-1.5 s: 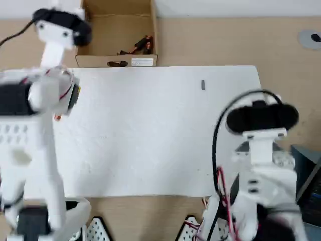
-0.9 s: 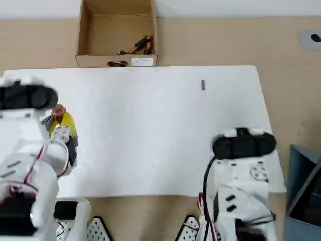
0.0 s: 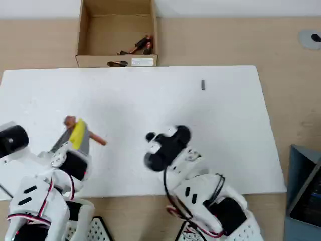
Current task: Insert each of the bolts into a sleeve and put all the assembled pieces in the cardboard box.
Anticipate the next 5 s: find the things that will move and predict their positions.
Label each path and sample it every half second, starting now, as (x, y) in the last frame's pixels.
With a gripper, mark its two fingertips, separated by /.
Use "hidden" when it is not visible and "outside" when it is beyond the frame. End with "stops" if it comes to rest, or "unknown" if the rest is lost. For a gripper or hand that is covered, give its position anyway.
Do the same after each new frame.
copper bolt: (85, 132) (100, 131) (115, 130) (125, 134) (133, 144) (136, 150) (140, 151) (145, 151) (150, 150) hidden hidden
black sleeve: hidden hidden (141, 149) (141, 149) (141, 149) (140, 149) (141, 149) (144, 148) (148, 147) hidden hidden
left gripper: (70, 126)/(81, 120) (85, 124)/(97, 119) (101, 123)/(113, 118) (111, 125)/(124, 121) (120, 136)/(134, 132) (124, 142)/(138, 139) (117, 141)/(129, 138) (105, 136)/(113, 134) (93, 131)/(98, 129) (84, 136)/(89, 135) (76, 143)/(82, 144)
right gripper: (153, 147)/(160, 140) (148, 150)/(155, 143) (142, 152)/(150, 145) (140, 154)/(147, 146) (140, 154)/(147, 146) (138, 154)/(145, 147) (138, 153)/(146, 146) (141, 152)/(149, 145) (144, 151)/(152, 144) (149, 126)/(156, 119) (153, 94)/(161, 89)

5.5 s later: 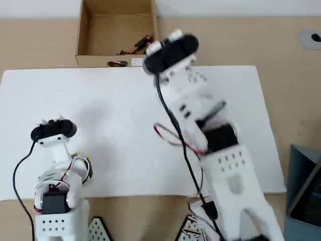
right gripper: (157, 62)/(166, 58) (140, 45)/(148, 40) (126, 33)/(134, 28) (125, 41)/(136, 31) (129, 37)/(143, 15) (149, 24)/(164, 7) (182, 19)/(198, 11) (219, 34)/(233, 31) (228, 65)/(239, 64) (216, 96)/(225, 95) (208, 121)/(215, 120)

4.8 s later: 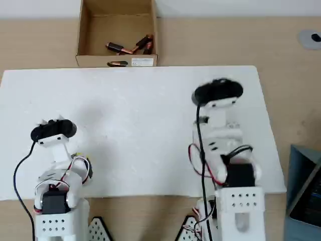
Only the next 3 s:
right gripper: (209, 115)/(217, 114) (205, 129)/(212, 128) (203, 136)/(210, 135) stops

